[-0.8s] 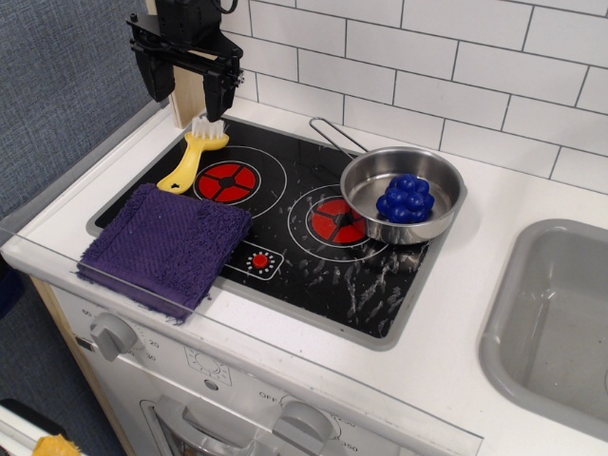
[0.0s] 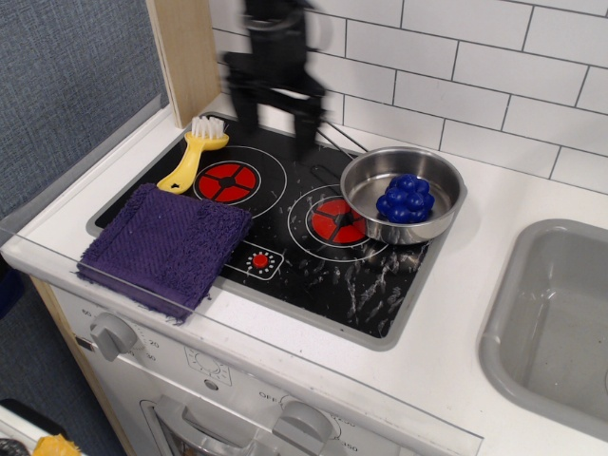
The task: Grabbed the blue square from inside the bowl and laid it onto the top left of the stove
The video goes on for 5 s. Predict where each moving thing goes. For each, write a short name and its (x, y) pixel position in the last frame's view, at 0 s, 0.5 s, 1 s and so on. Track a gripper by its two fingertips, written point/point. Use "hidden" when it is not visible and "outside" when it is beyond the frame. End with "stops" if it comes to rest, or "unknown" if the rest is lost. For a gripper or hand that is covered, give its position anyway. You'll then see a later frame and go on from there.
blue toy berry cluster: (406, 200) (424, 206) (443, 212) (450, 214) (450, 214) (436, 177) (423, 139) (352, 134) (244, 150) (265, 166) (274, 163)
steel pan with wire handle: (401, 194) (412, 199) (424, 205) (428, 207) stops
black robot gripper: (249, 134)/(303, 159) (301, 141)/(355, 168) (353, 147)/(408, 178) (391, 157)/(446, 192) (420, 169)/(476, 211) (405, 153)/(459, 188) (391, 137)/(443, 166) (322, 143)/(372, 166) (218, 162)/(265, 180) (236, 176)/(284, 195) (231, 160)/(282, 177)

